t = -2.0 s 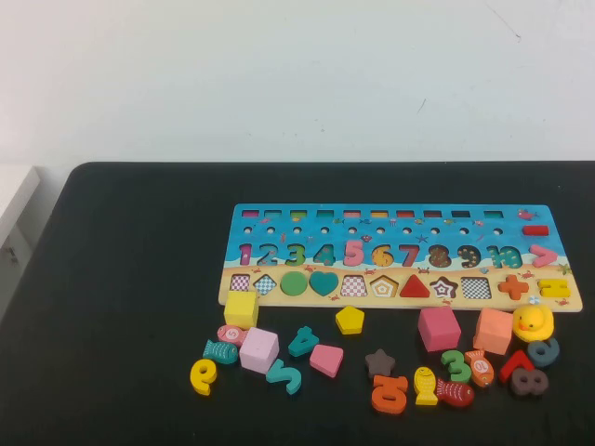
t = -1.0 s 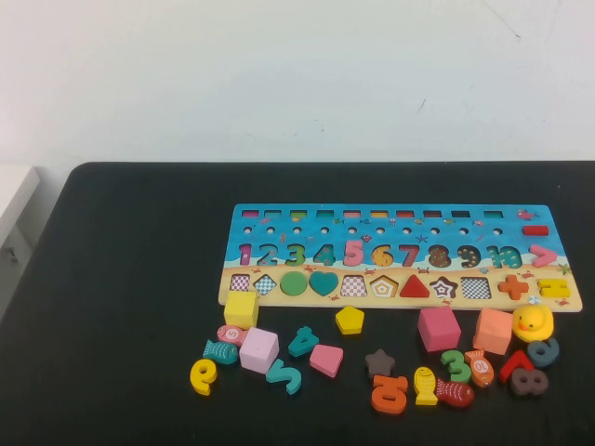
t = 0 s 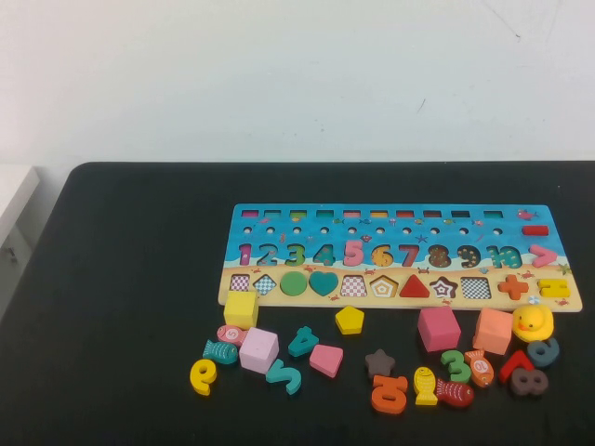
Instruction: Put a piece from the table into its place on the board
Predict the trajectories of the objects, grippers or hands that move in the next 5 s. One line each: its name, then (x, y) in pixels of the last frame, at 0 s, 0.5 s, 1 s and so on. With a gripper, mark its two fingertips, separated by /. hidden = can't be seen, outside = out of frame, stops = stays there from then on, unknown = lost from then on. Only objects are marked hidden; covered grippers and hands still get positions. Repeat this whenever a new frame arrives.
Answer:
black robot gripper: outside outside outside outside outside outside (155, 302)/(152, 329) (317, 279)/(336, 297) (334, 301)/(361, 320) (340, 312)/(376, 330) (340, 316)/(371, 330)

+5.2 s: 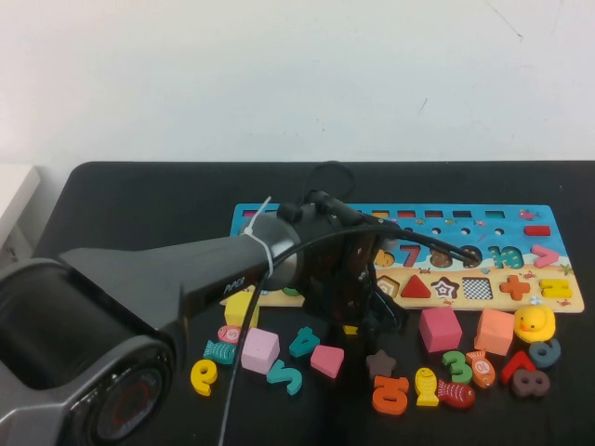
yellow pentagon piece: (352, 321) (368, 297) (383, 272) (387, 283) stops
black robot gripper: (339, 318)/(366, 330) (354, 294)/(382, 307) (369, 270)/(398, 284) (371, 282)/(401, 295) (370, 282)/(397, 297) (369, 282)/(395, 298) (369, 282)/(395, 298) (369, 283)/(397, 300) (367, 279)/(400, 296) (367, 277)/(412, 287) (368, 278)/(422, 283)

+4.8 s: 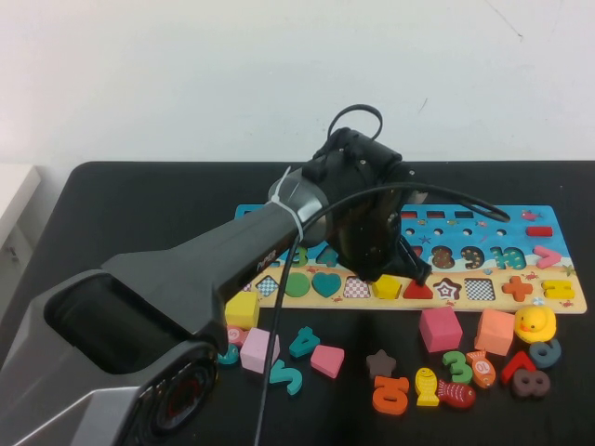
black robot gripper: (368, 278)/(422, 282) (367, 279)/(421, 284) (361, 185)/(418, 198) outside outside outside outside outside outside outside outside

